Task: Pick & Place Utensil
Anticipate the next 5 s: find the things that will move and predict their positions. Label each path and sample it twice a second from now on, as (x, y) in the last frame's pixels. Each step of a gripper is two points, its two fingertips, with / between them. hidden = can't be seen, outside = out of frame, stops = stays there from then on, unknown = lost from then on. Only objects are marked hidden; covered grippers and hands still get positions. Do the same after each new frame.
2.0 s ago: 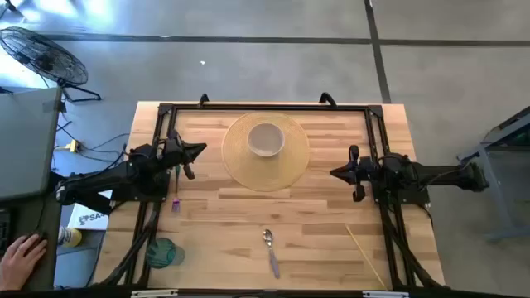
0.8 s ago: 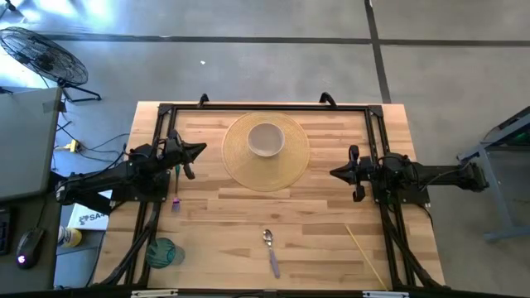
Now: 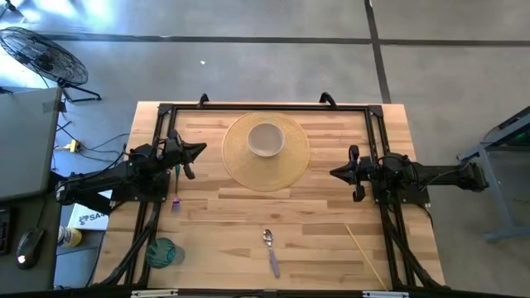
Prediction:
spoon with lilac handle: (272, 252) (272, 252) (272, 252) (272, 252) (272, 252) (272, 252) (272, 252) (272, 252) (272, 252) (269, 249) (262, 242)
robot's left gripper: (207, 146)/(207, 146) (207, 147)/(207, 148) (201, 165)/(201, 165) (206, 185)/(206, 186) (225, 200)/(222, 206) (241, 219)/(237, 227) (265, 242)/(260, 249) (276, 246)/(269, 255) (274, 242)/(268, 250) (270, 244)/(268, 246) (250, 227)/(250, 228)

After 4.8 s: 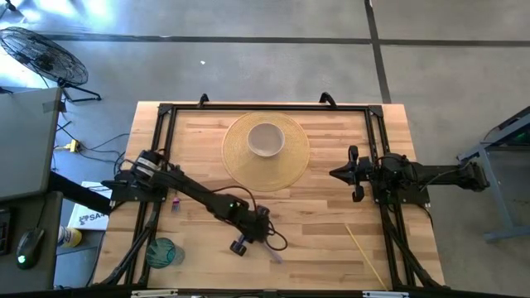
spoon with lilac handle: (265, 246) (258, 236) (251, 227) (243, 224) (244, 224) (250, 219) (260, 212) (270, 169) (275, 135) stops
robot's left gripper: (260, 238)/(259, 239) (247, 223)/(246, 224) (245, 223)/(244, 230) (258, 224)/(255, 232) (257, 222)/(254, 230) (255, 221)/(254, 224) (261, 210)/(260, 212) (285, 165)/(285, 168) (277, 126)/(278, 128) (275, 129)/(276, 131) (273, 130)/(275, 132)

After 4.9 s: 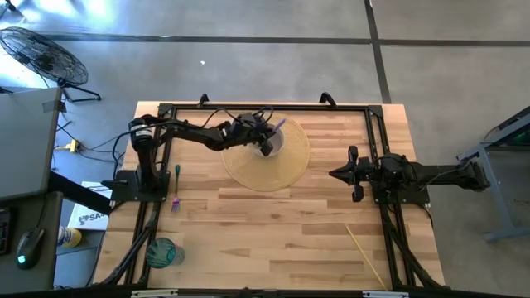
purple fork with green handle: (176, 190) (176, 190) (176, 190) (176, 190) (176, 190) (176, 190) (177, 190) (177, 190) (178, 190) (181, 191) (188, 193)
robot's left gripper: (273, 129)/(274, 131) (274, 133)/(276, 135) (273, 133)/(276, 137) (268, 131)/(271, 136) (218, 156)/(221, 161) (188, 179)/(193, 183) (179, 184)/(184, 187) (176, 188)/(181, 193) (175, 191)/(179, 196) (180, 192)/(184, 197) (185, 195)/(186, 197)

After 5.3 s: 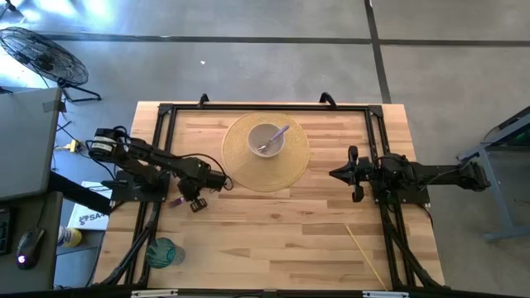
purple fork with green handle: (190, 196) (191, 197) (192, 197) (233, 177) (262, 146) (272, 127) (273, 130) (269, 130) stops
robot's left gripper: (188, 196)/(189, 197) (191, 193)/(193, 197) (194, 192)/(194, 193) (233, 180)/(233, 180) (267, 143)/(267, 143) (274, 128)/(274, 128) (272, 130)/(272, 130) (267, 131)/(267, 131) (266, 132)/(268, 133) (264, 128)/(266, 130) (256, 141)/(258, 144)

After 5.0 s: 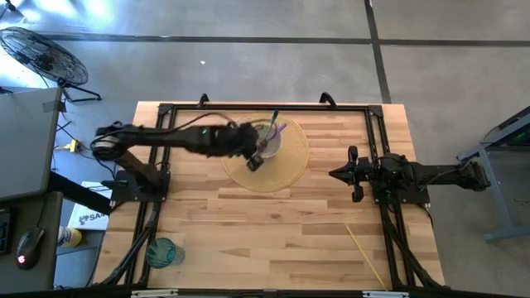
teal translucent cup: (165, 253) (165, 253) (165, 253) hidden (166, 252) (168, 249) (171, 246) (177, 242) (187, 238) (203, 236) (222, 235)
robot's left gripper: (256, 141)/(258, 144) (239, 208)/(239, 212) (205, 263)/(204, 267) (180, 286)/(181, 289) (162, 296)/outside (149, 269)/(151, 271) (153, 255)/(155, 259) (157, 245)/(158, 248) (173, 237)/(174, 241) (189, 236)/(189, 240) (212, 235)/(212, 239)

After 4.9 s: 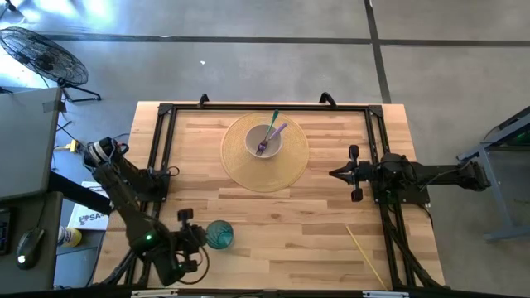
teal translucent cup: (219, 235) (234, 234) (238, 235) (242, 235) (249, 233) (256, 231) (258, 231) (256, 228) (254, 223) (253, 220) (257, 215)
robot's left gripper: (207, 235)/(207, 239) (223, 231)/(225, 244) (230, 230)/(233, 249) (240, 231)/(244, 251) (250, 227)/(254, 246) (257, 227)/(260, 246) (259, 228)/(261, 246) (257, 223)/(260, 241) (252, 217)/(256, 235) (252, 216)/(257, 233) (258, 210)/(263, 228)
robot's right gripper: (329, 174)/(329, 174) (329, 174)/(329, 173) (329, 174)/(329, 173) (329, 174)/(329, 173) (329, 173)/(329, 173) (330, 172)/(330, 171) (335, 169)/(335, 169) (320, 189)/(320, 188) (291, 209)/(291, 208) (271, 224)/(269, 210) (265, 231)/(261, 209)

